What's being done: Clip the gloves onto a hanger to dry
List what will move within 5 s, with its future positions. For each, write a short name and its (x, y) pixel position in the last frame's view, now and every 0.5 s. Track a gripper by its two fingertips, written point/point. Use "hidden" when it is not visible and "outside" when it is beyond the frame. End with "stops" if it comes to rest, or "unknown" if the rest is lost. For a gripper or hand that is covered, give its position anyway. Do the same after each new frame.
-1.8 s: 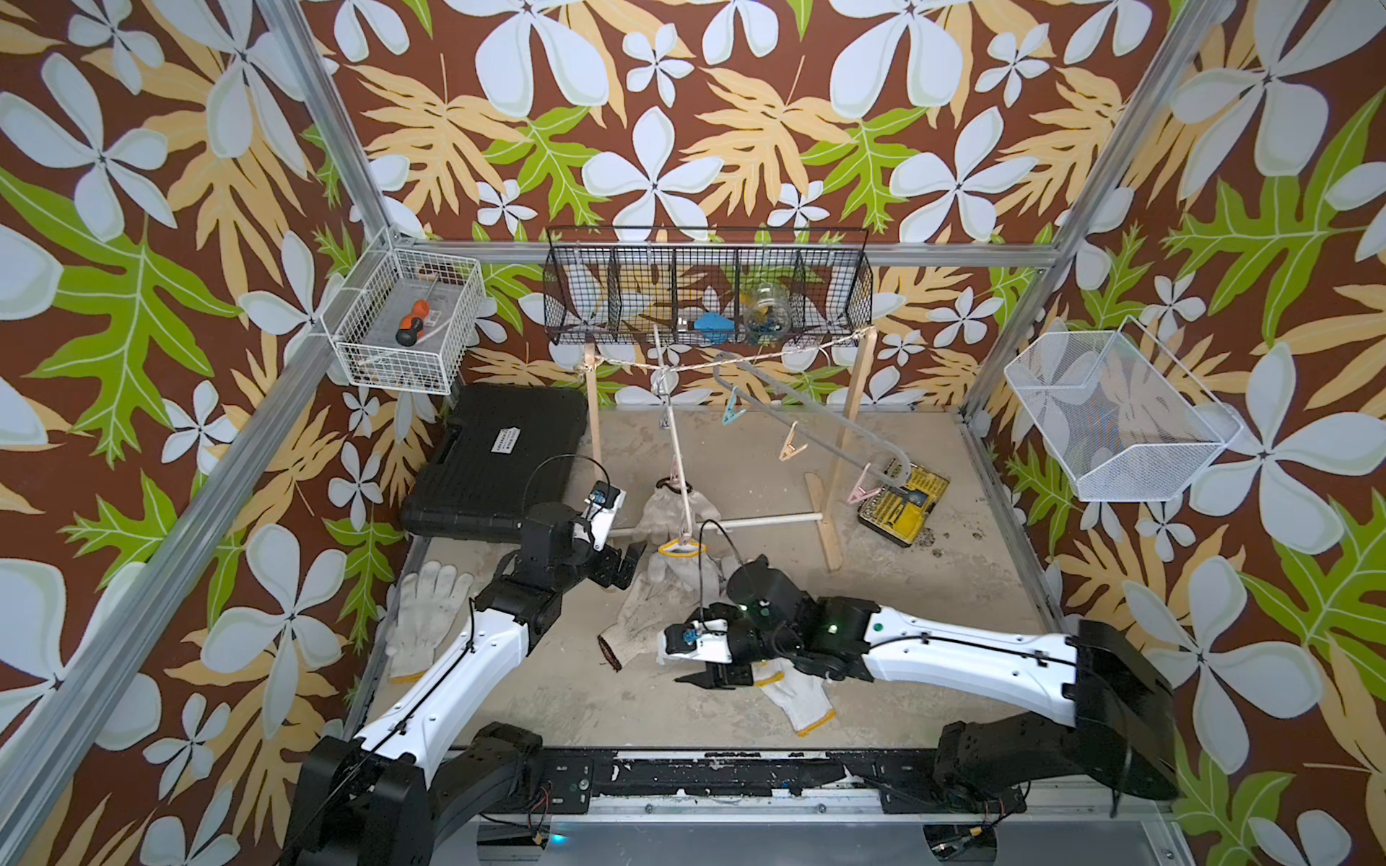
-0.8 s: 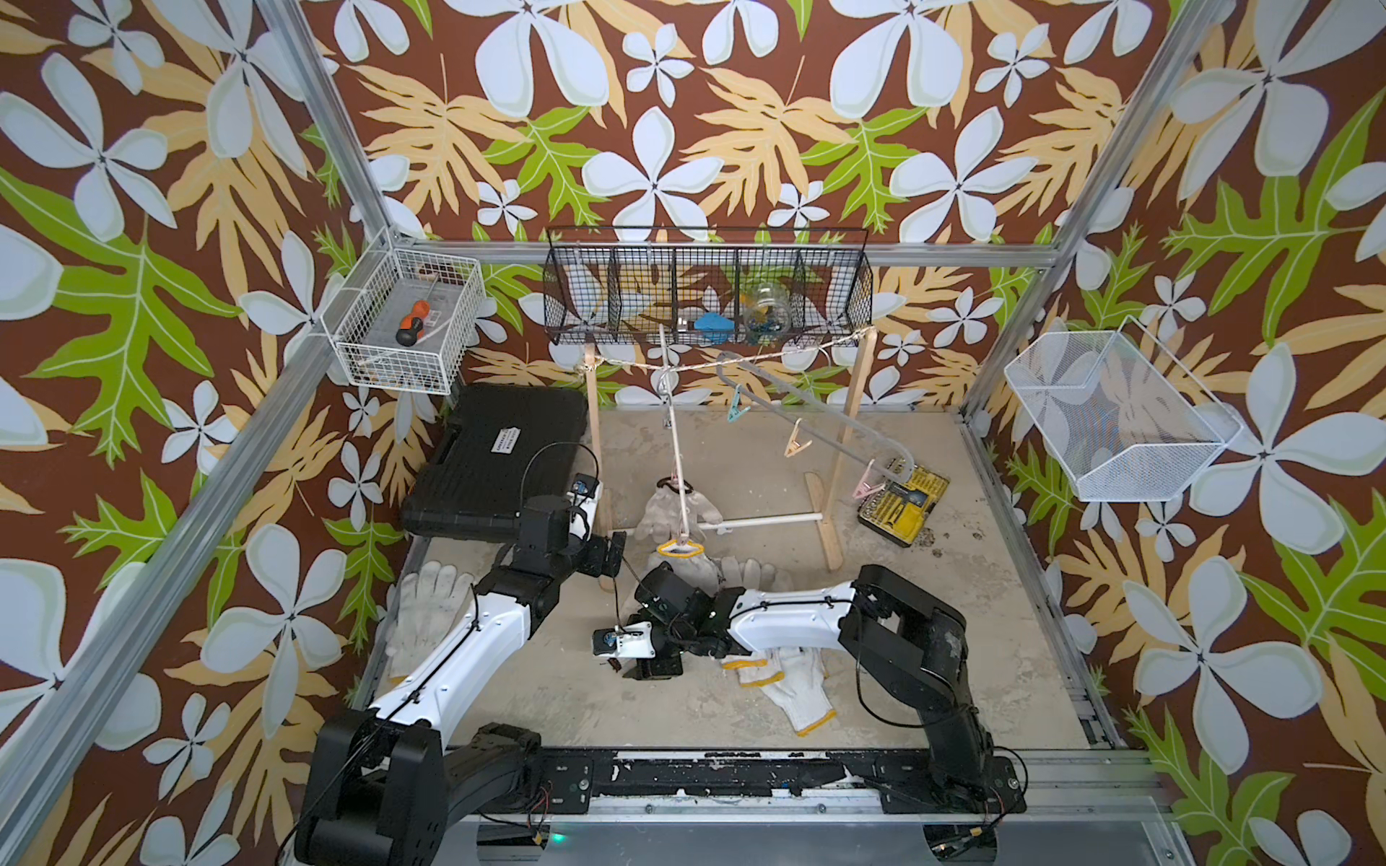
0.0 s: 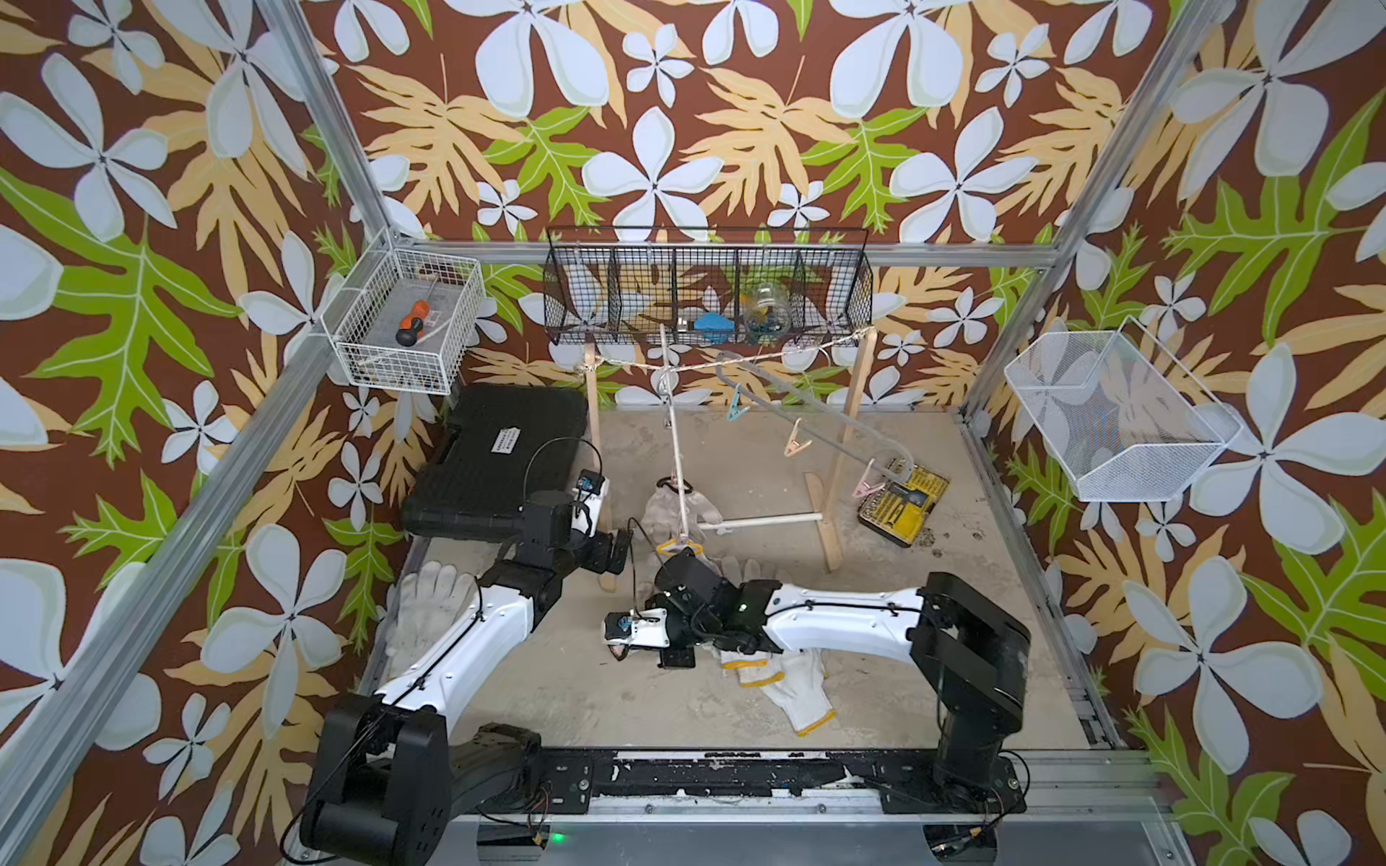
dirty glove with dark red cuff: (663, 617) (734, 618) (781, 588) (780, 565) (780, 554) (781, 549) (778, 543) (769, 533) stops
robot's left gripper: (580, 519)/(629, 535) (598, 494)/(645, 514) (612, 468)/(657, 489) (602, 481)/(649, 501) (624, 499)/(664, 523) (649, 460)/(679, 481) (645, 427)/(676, 444) (660, 445)/(689, 464) (672, 440)/(695, 460) (682, 424)/(703, 445) (687, 414)/(704, 437)
robot's right gripper: (632, 646)/(632, 645) (715, 607)/(715, 605) (769, 542)/(769, 541) (768, 528)/(768, 526) (767, 508)/(767, 507) (772, 511)/(772, 509) (767, 502)/(767, 501) (762, 495)/(762, 494) stops

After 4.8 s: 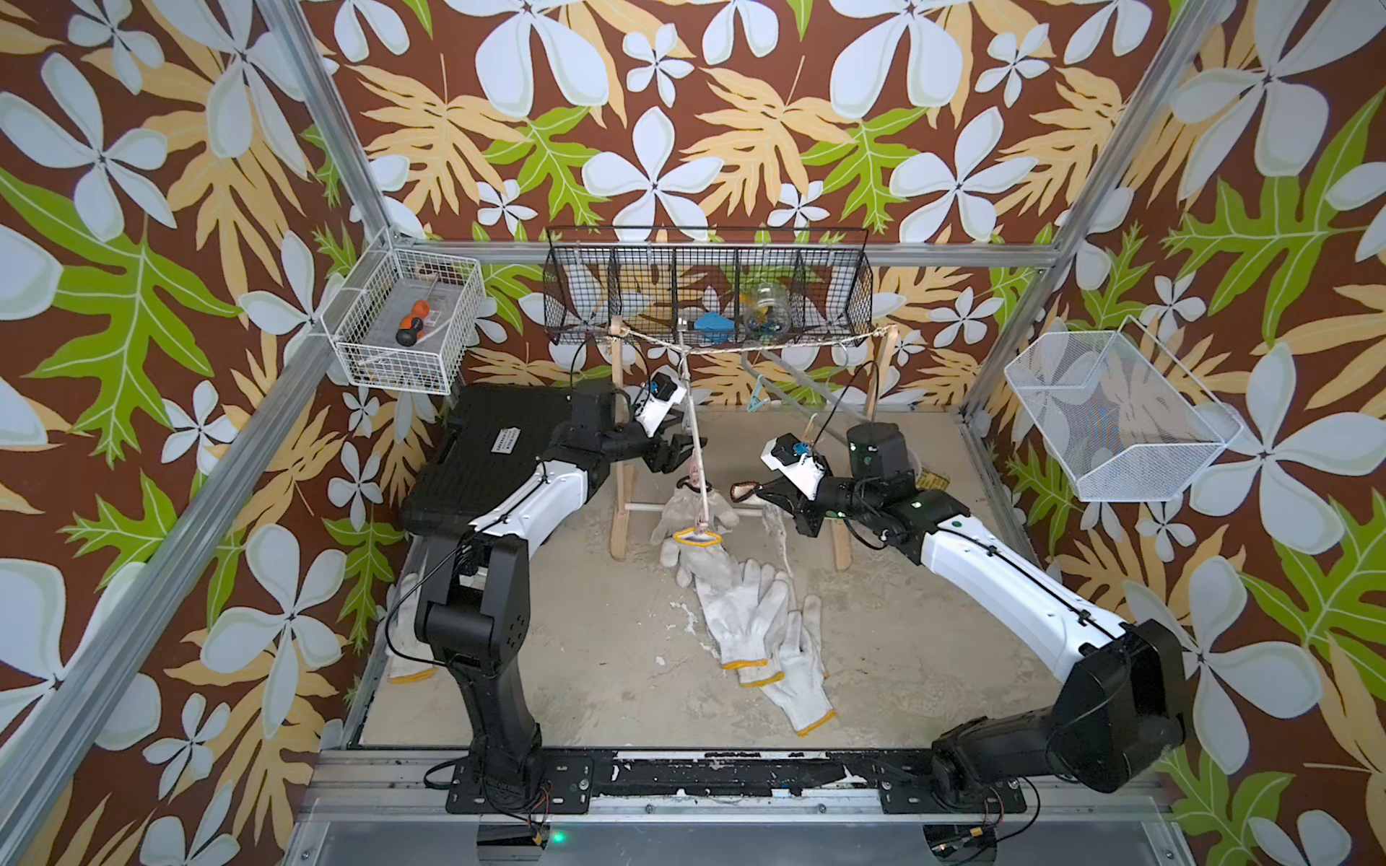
dirty glove with dark red cuff: (765, 530) (762, 530) (760, 530) (760, 530) (760, 530) (758, 525) (748, 517) (735, 511) (723, 507) (712, 504) (710, 502)
white glove with yellow cuff: (700, 561) (706, 559) (717, 554) (726, 549) (729, 546) (723, 553) (725, 559) (725, 562) (720, 564) stops
robot's left gripper: (685, 416)/(704, 441) (688, 415)/(702, 439) (688, 416)/(700, 439) (687, 405)/(701, 430) (691, 406)/(702, 424) (694, 413)/(699, 422) (701, 420)/(706, 428) (706, 425)/(711, 433) stops
robot's right gripper: (758, 493)/(759, 492) (755, 492)/(756, 491) (753, 492)/(754, 491) (753, 492)/(754, 491) (753, 492)/(754, 491) (753, 489)/(753, 488) (751, 475)/(751, 474) (727, 469)/(727, 468) (709, 465)/(709, 464) stops

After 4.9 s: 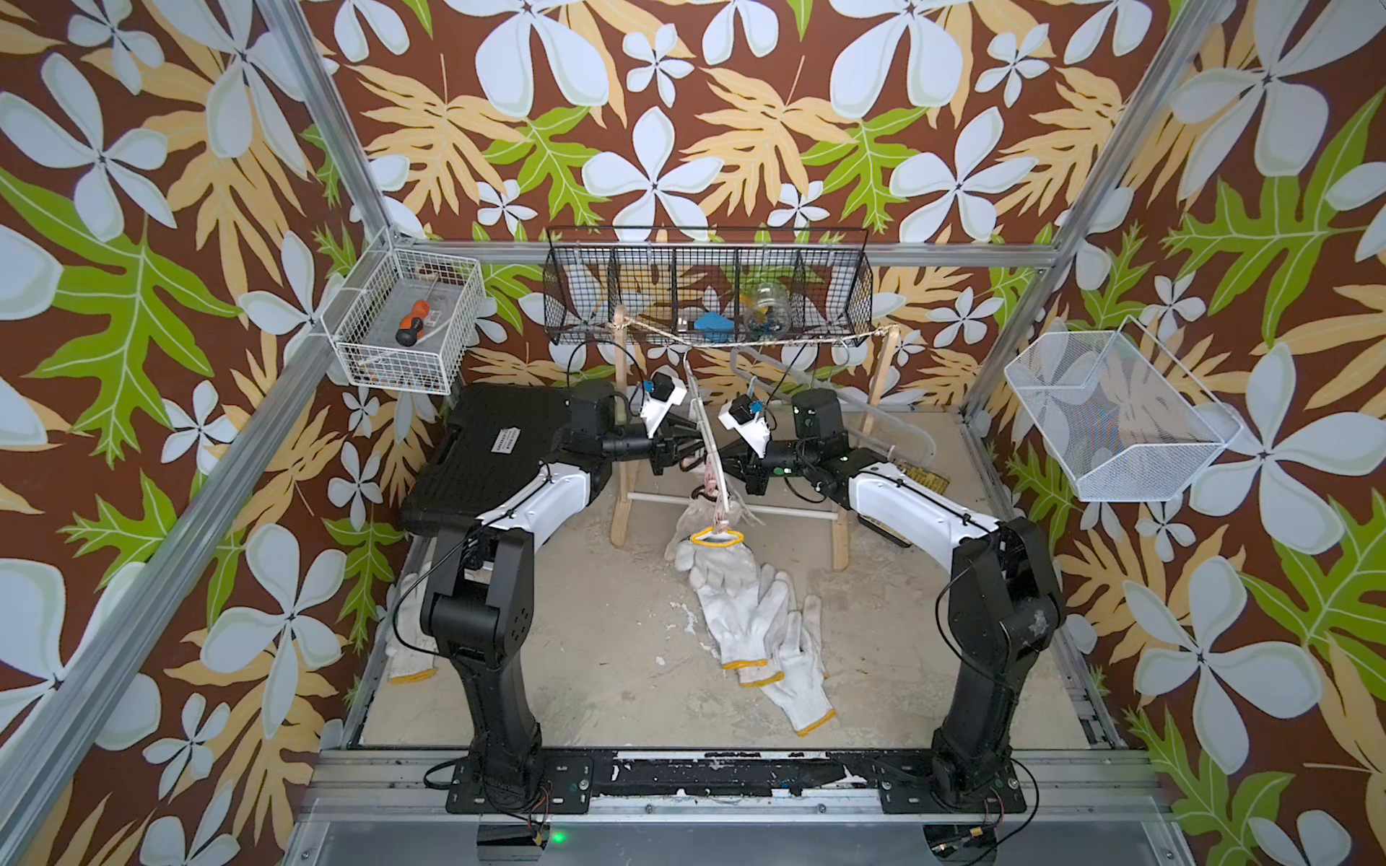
white glove with yellow cuff: (715, 565) (713, 565) (723, 558) (717, 552) (726, 540) (730, 535) stops
dirty glove with dark red cuff: (700, 524) (697, 524) (698, 515) (691, 510) (680, 489) (673, 460) stops
grey clip hanger: (845, 398) (847, 396) (846, 394) (844, 397) (839, 403) (835, 405) (832, 406) (827, 410) stops
robot's left gripper: (709, 431)/(712, 438) (709, 432)/(712, 439) (703, 426)/(714, 450) (689, 418)/(710, 454) (675, 427)/(702, 462) (665, 444)/(695, 477) (663, 463)/(692, 498) (658, 480)/(687, 516) (659, 486)/(688, 520) (660, 484)/(688, 518) (670, 484)/(693, 520)
robot's right gripper: (706, 461)/(707, 460) (706, 459)/(707, 458) (707, 459)/(708, 455) (715, 480)/(723, 462) (753, 504)/(767, 484) (789, 543)/(804, 523) (769, 649)/(771, 620) (757, 669)/(756, 649) (761, 674)/(758, 650) (753, 649)/(753, 649) (777, 581)/(778, 580)

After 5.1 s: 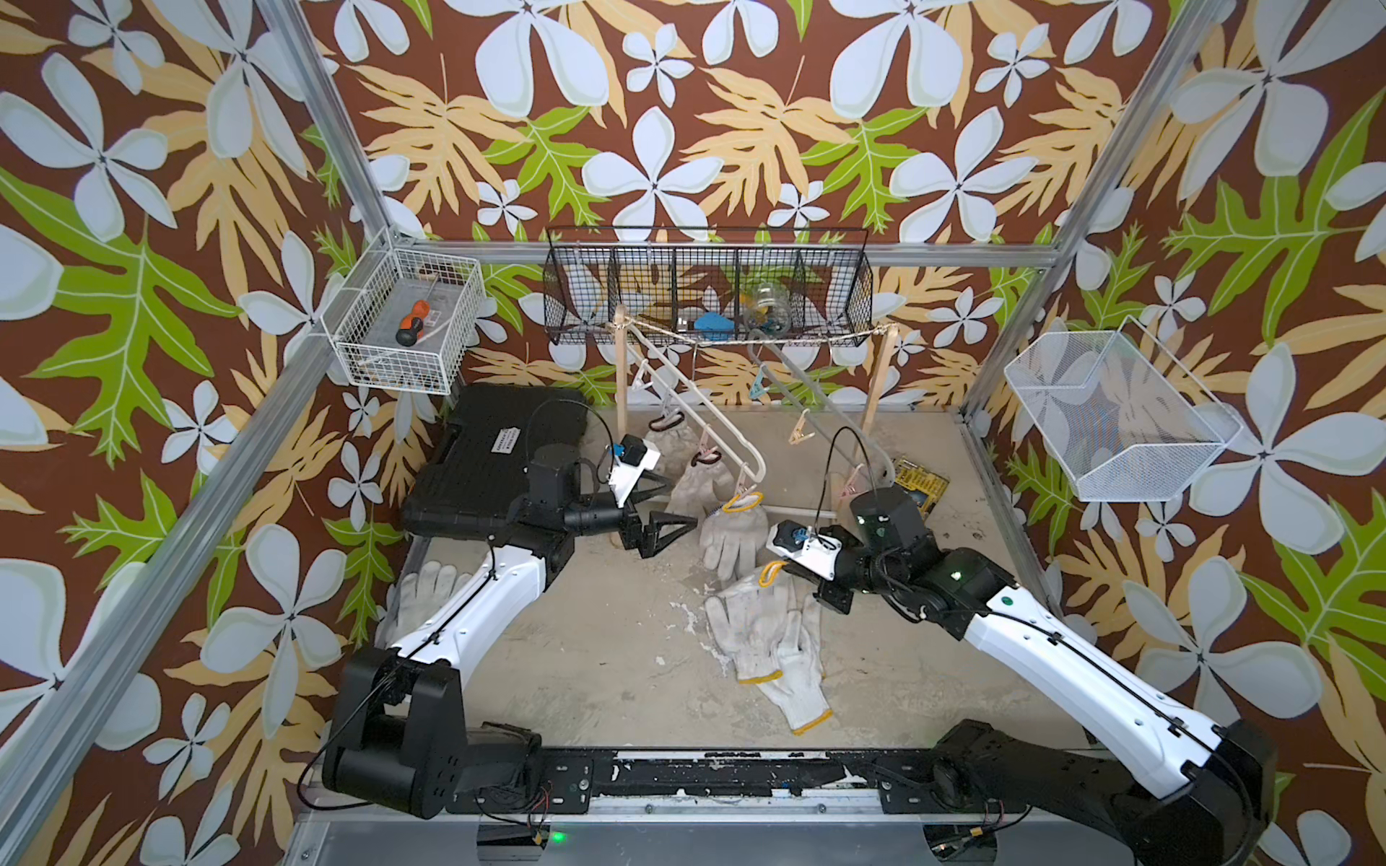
white glove with yellow cuff: (749, 600) (765, 535) (784, 496) (777, 481) (771, 486) stops
robot's left gripper: (674, 485)/(695, 522) (672, 462)/(699, 495) (668, 438)/(706, 462) (659, 415)/(698, 435) (665, 405)/(703, 426) (667, 414)/(702, 437) (675, 402)/(705, 401) (695, 382)/(730, 373) (704, 397)/(734, 392) (692, 402)/(724, 398) (700, 409)/(731, 405)
robot's right gripper: (784, 568)/(784, 567) (800, 510)/(801, 509) (804, 470)/(805, 469) (786, 455)/(787, 454) (768, 474)/(769, 473) (759, 482)/(760, 481) (767, 475)/(768, 474) (768, 478)/(769, 476) (770, 482)/(771, 481) stops

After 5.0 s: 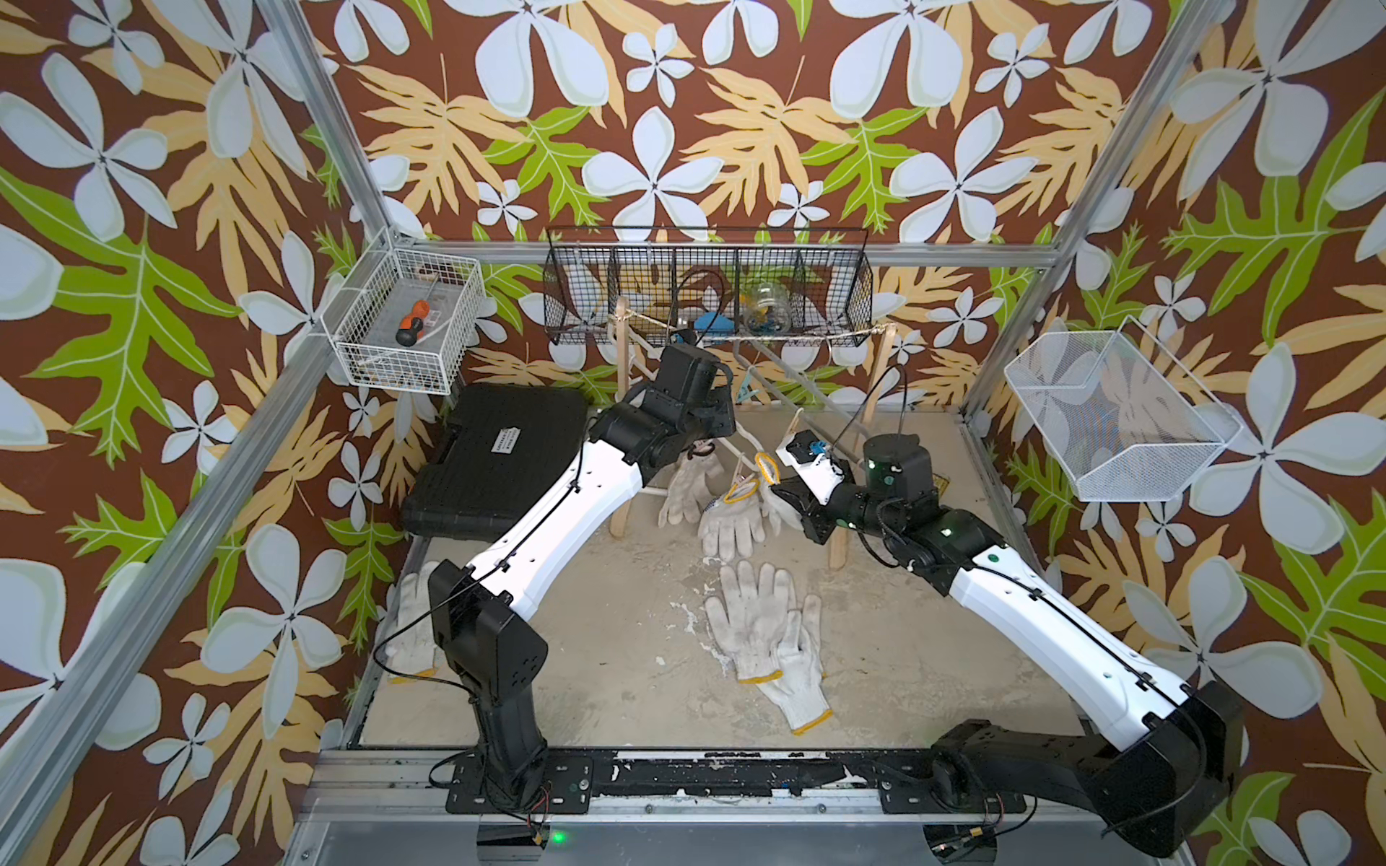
dirty glove with dark red cuff: (691, 483) (693, 483) (697, 483) (697, 485) (699, 485) (712, 466) (719, 460) (728, 459) (738, 462) (733, 467) (725, 469)
white glove with yellow cuff: (767, 494) (765, 496) (766, 501) (770, 511) (771, 515) (771, 515) (772, 515) (777, 515) (784, 517) (786, 516) (800, 505)
white glove with yellow cuff: (732, 522) (734, 517) (740, 514) (739, 515) (738, 515) (738, 507) (740, 504) (745, 507) (760, 513) (749, 523) (745, 526)
white clip hanger: (700, 398) (704, 396) (706, 394) (706, 392) (706, 392) (702, 381) (706, 379) (719, 380) (738, 385) stops
robot's left gripper: (700, 409)/(731, 405) (716, 409)/(734, 407) (704, 419)/(736, 412) (727, 428)/(758, 406) (734, 431)/(761, 412) (739, 426)/(742, 425) (739, 430)/(744, 428) (758, 434)/(763, 432) (772, 442)/(776, 440) (762, 446)/(777, 439) (730, 436)/(754, 428)
robot's right gripper: (773, 488)/(774, 486) (773, 490)/(774, 488) (774, 492)/(775, 491) (782, 508)/(782, 507) (785, 513)/(786, 512) (787, 514)/(788, 512) (787, 513)/(787, 512) (787, 512)/(788, 511) (795, 509)/(795, 508) (800, 509)/(801, 508) (823, 493)/(824, 491)

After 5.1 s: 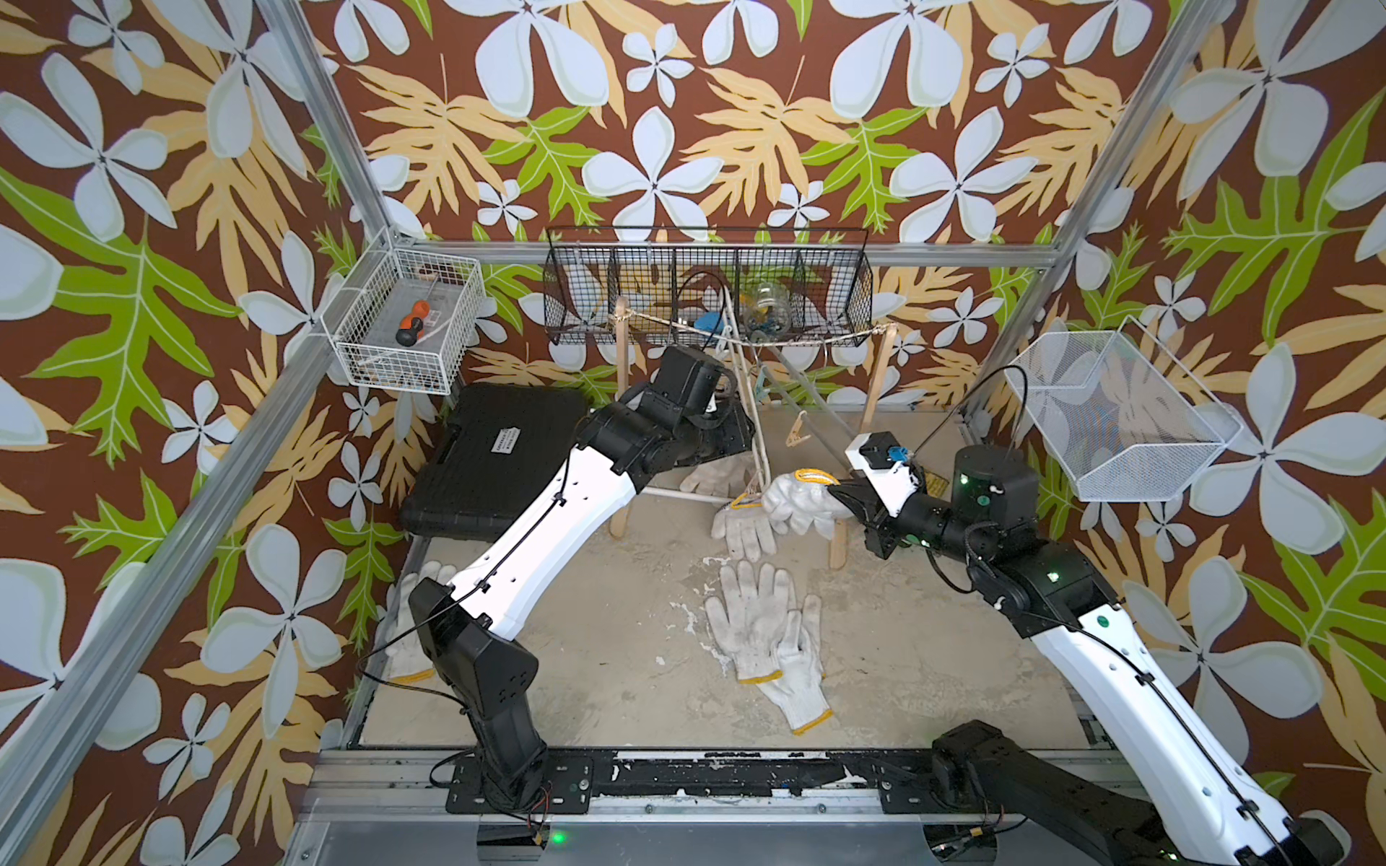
dirty glove with dark red cuff: (723, 470) (719, 472) (717, 472) (714, 472) (714, 472) (717, 472) (720, 472) (721, 473) (721, 474) (729, 482) (742, 495)
white glove with yellow cuff: (803, 502) (799, 474) (784, 462) (767, 452) (752, 439) (741, 430) (730, 426) (725, 425) (725, 426) (728, 434) (733, 448)
white glove with yellow cuff: (745, 526) (745, 526) (747, 526) (746, 526) (744, 525) (745, 525) (748, 526) (749, 527) (749, 528) (760, 533) (778, 540)
white clip hanger: (745, 394) (745, 394) (745, 394) (744, 394) (743, 393) (745, 392) (748, 392) (750, 393) (751, 394) (757, 406) (765, 427)
grey clip hanger: (816, 416) (823, 407) (826, 404) (829, 401) (832, 398) (835, 396) (837, 394) (838, 394) (838, 394) (835, 398) (830, 404)
robot's left gripper: (726, 437)/(752, 429) (703, 400)/(733, 402) (703, 389)/(731, 395) (691, 375)/(718, 381) (682, 361)/(708, 367) (695, 351)/(720, 362) (708, 348)/(729, 365) (710, 348)/(727, 364) (724, 354)/(736, 366) (728, 364)/(730, 366) (727, 391)/(729, 393)
robot's right gripper: (830, 488)/(831, 486) (816, 452)/(817, 450) (801, 430)/(802, 429) (782, 426)/(784, 425) (768, 406)/(770, 405) (767, 393)/(768, 392) (760, 405)/(762, 404) (758, 409)/(759, 408) (756, 414)/(757, 413) (755, 418)/(756, 417) (761, 427)/(762, 426)

